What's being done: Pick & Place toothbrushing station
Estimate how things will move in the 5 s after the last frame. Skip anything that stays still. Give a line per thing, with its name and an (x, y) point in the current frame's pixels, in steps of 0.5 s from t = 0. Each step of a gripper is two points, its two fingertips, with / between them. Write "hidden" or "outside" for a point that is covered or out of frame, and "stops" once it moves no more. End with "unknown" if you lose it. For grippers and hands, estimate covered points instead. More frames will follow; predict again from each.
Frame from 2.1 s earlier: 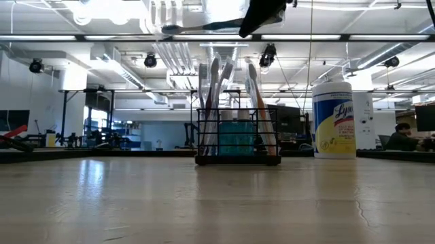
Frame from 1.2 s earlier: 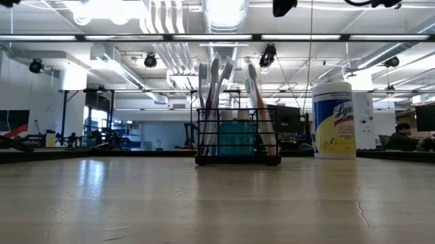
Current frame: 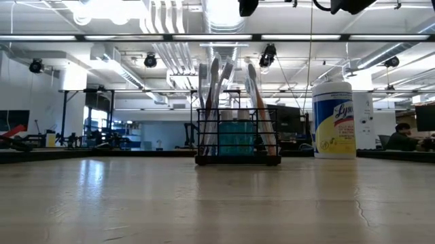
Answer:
wrapped blue-gray toothbrush: hidden hidden (217, 2) (215, 4) (213, 5) (237, 16) (261, 26) (278, 40) (270, 68) (262, 95) (261, 103)
robot's left gripper: outside outside outside outside outside outside (117, 17)/(116, 17) (107, 52)/(106, 52) (107, 54)/(106, 54) stops
robot's right gripper: outside outside outside outside outside outside outside (272, 30)/(272, 31) (254, 59)/(254, 59) (253, 83)/(253, 84) (251, 96)/(252, 97)

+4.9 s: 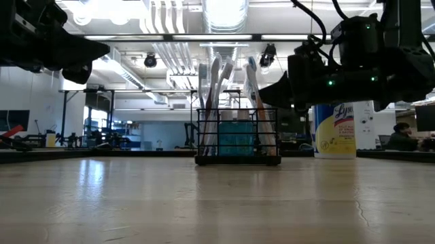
wrapped blue-gray toothbrush: (260, 106) (262, 94) (265, 95) (265, 99) (264, 103) (265, 107) stops
wrapped orange and white toothbrush: (260, 110) (260, 102) (260, 94) (261, 99) (262, 104) stops
robot's right gripper: (251, 96)/(252, 97) (251, 81)/(252, 85) (254, 70)/(257, 75) (258, 76)/(259, 78) (255, 75)/(256, 77) (255, 59)/(259, 68) (276, 29)/(277, 41) (319, 26)/(319, 27) (336, 31)/(336, 31) (345, 37)/(345, 37) (343, 41)/(343, 41)

